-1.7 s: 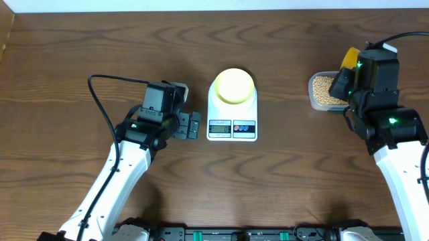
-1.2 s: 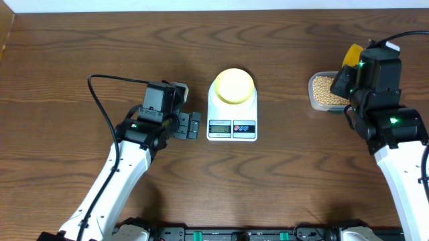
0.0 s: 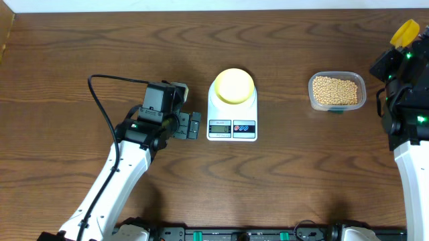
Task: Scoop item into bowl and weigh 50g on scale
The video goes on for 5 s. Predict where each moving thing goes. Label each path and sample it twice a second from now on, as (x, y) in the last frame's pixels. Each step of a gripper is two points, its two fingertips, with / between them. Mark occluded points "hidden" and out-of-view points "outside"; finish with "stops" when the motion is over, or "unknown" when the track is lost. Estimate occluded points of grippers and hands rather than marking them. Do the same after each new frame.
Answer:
yellow plastic scoop: (404, 37) (394, 33) (380, 38) (362, 49) (352, 54) (349, 58) (346, 61) (344, 64) (344, 65) stops
robot's left gripper: (165, 113)/(197, 120) (165, 113)/(197, 120) (165, 112)/(197, 120) (169, 114)/(200, 121) (192, 114)/(219, 129) (198, 113)/(227, 128) (198, 112)/(227, 127) (195, 110)/(224, 126) (184, 112)/(210, 128) (191, 108)/(218, 126) (191, 108)/(218, 126)
robot's right gripper: (399, 51)/(399, 51) (391, 47)/(391, 47) (379, 51)/(379, 51) (365, 63)/(365, 63) (358, 63)/(358, 63) (354, 69)/(354, 69) (352, 72)/(352, 72) (352, 73)/(352, 73) stops

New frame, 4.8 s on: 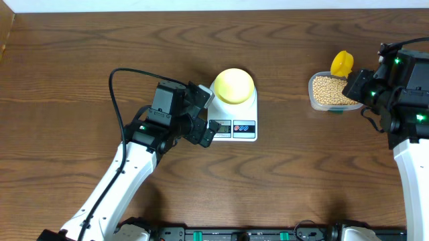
yellow plastic scoop: (343, 68) (343, 68) (343, 68) (355, 80) (359, 87) (354, 89) (349, 90) (346, 90) (344, 90) (342, 92) (341, 93)
robot's right gripper: (351, 76)/(351, 76) (351, 76)/(351, 76) (350, 77)/(350, 77) (362, 90)/(362, 90) (362, 93)/(362, 93) (363, 92)/(363, 92) (355, 93)/(355, 93) (350, 93)/(350, 93) (352, 94)/(352, 94) (349, 100)/(349, 100) (348, 102)/(348, 102)

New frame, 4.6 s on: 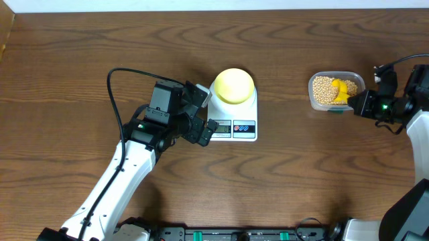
yellow plastic scoop: (341, 92) (340, 93) (340, 94) (340, 94) (339, 94) (343, 95) (347, 91) (349, 83) (332, 78) (304, 72) (277, 68)
robot's right gripper: (350, 100)/(350, 100) (348, 102)/(348, 102) (354, 105)/(354, 105) (351, 105)/(351, 105) (351, 105)/(351, 105) (355, 105)/(355, 105) (363, 103)/(363, 103) (369, 98)/(369, 98) (356, 94)/(356, 94) (324, 84)/(324, 84) (295, 77)/(295, 77)

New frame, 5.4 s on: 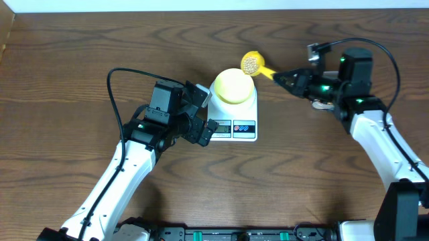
yellow plastic scoop: (257, 66) (245, 70) (240, 73) (239, 77) (240, 76) (242, 72) (244, 68) (282, 77) (330, 88) (347, 92) (344, 92)
robot's right gripper: (274, 77)/(274, 77) (260, 80)/(260, 80) (253, 85)/(253, 85) (250, 89)/(250, 89) (253, 90)/(253, 90) (251, 90)/(251, 90) (253, 86)/(253, 86) (327, 86)/(327, 86) (353, 99)/(353, 99) (348, 102)/(348, 102) (337, 103)/(337, 103)

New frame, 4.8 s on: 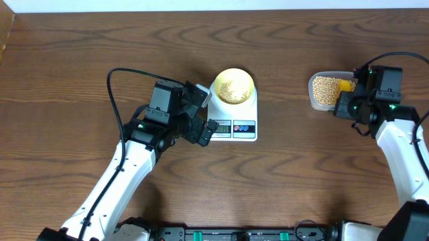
yellow plastic scoop: (345, 91) (341, 93) (337, 94) (337, 94) (338, 94) (340, 94) (347, 94) (353, 94) (344, 92) (325, 88) (306, 85)
robot's right gripper: (341, 102)/(341, 102) (334, 103)/(334, 103) (337, 106)/(337, 106) (339, 109)/(339, 109) (342, 109)/(342, 109) (351, 108)/(351, 108) (362, 108)/(362, 108) (369, 112)/(369, 112) (368, 109)/(368, 109) (353, 106)/(353, 106) (328, 101)/(328, 101)

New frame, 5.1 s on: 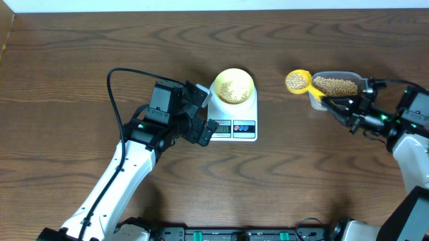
yellow plastic scoop: (302, 84) (282, 79) (263, 75) (249, 73) (246, 75) (243, 77) stops
robot's right gripper: (322, 99)/(322, 99) (294, 87)/(294, 87) (267, 86)/(267, 86) (259, 87)/(259, 87) (259, 90)/(259, 90) (254, 93)/(254, 93) (257, 99)/(257, 99) (257, 102)/(257, 102) (256, 95)/(256, 95) stops

